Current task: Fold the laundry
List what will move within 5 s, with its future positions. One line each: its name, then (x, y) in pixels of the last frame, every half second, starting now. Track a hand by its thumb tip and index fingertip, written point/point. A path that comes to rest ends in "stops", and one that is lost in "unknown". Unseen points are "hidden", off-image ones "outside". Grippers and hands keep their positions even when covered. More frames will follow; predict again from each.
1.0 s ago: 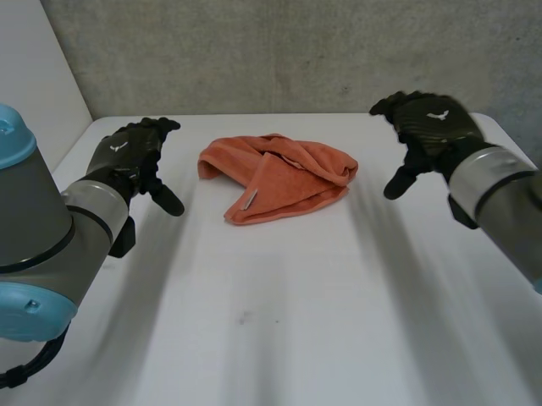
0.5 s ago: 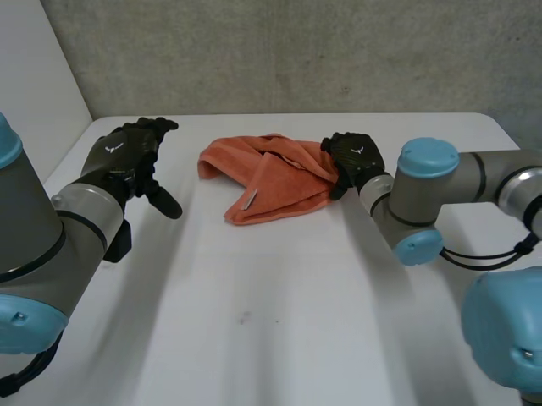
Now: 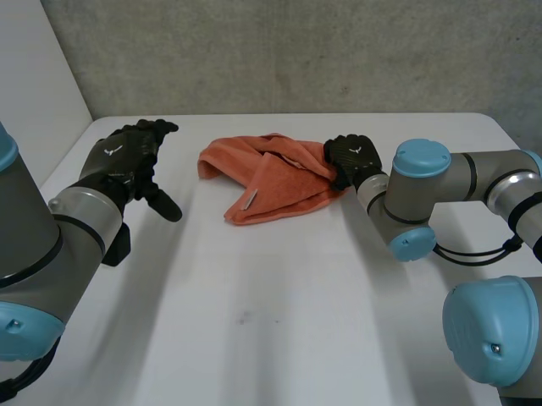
orange towel: (279, 176) (279, 172) (281, 229) (258, 131) (237, 237) (241, 241) (273, 225) (274, 218) (257, 191) (254, 111) (271, 223)
left robot hand: (177, 217)/(176, 128) (181, 184)/(176, 95) (227, 203)/(230, 158) (152, 59)/(152, 36) (212, 305)/(227, 248) (213, 263)/(229, 189) (208, 260)/(226, 220) (185, 222)/(198, 201) (145, 156)/(151, 139) (103, 116)/(108, 92) (126, 239)/(134, 219)
right robot hand: (335, 185)/(327, 161) (318, 130)/(309, 111) (297, 162)/(281, 141) (383, 66)/(376, 44) (366, 187)/(357, 172) (357, 219)/(346, 203) (363, 150)/(354, 132) (370, 134)/(360, 115) (376, 139)/(365, 118) (380, 119)/(367, 89) (380, 231)/(354, 180)

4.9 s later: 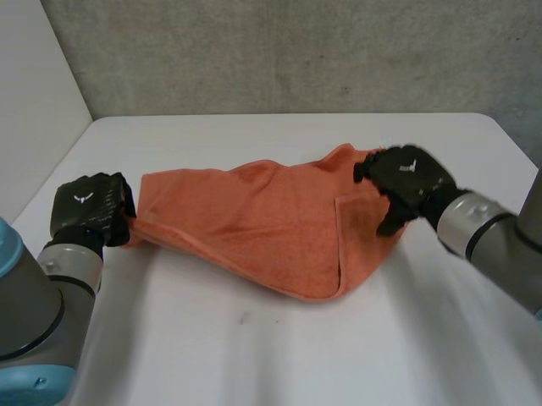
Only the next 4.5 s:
orange towel: (271, 222) (273, 226) (274, 228) (275, 227) (279, 223) (291, 228) (304, 234) (308, 232) (305, 227) (303, 221)
left robot hand: (124, 237)/(132, 217) (132, 247)/(142, 225) (137, 252)/(147, 229) (135, 250)/(145, 227) (135, 249)/(145, 226) (138, 245)/(147, 224) (141, 240)/(149, 221) (149, 227)/(157, 208) (161, 210)/(168, 187) (173, 192)/(179, 167)
right robot hand: (381, 233)/(357, 179) (375, 227)/(343, 184) (371, 228)/(332, 193) (372, 225)/(338, 199) (383, 205)/(366, 190) (426, 214)/(414, 199) (469, 224)/(463, 208) (476, 221)/(470, 201) (459, 210)/(451, 184) (442, 200)/(432, 167)

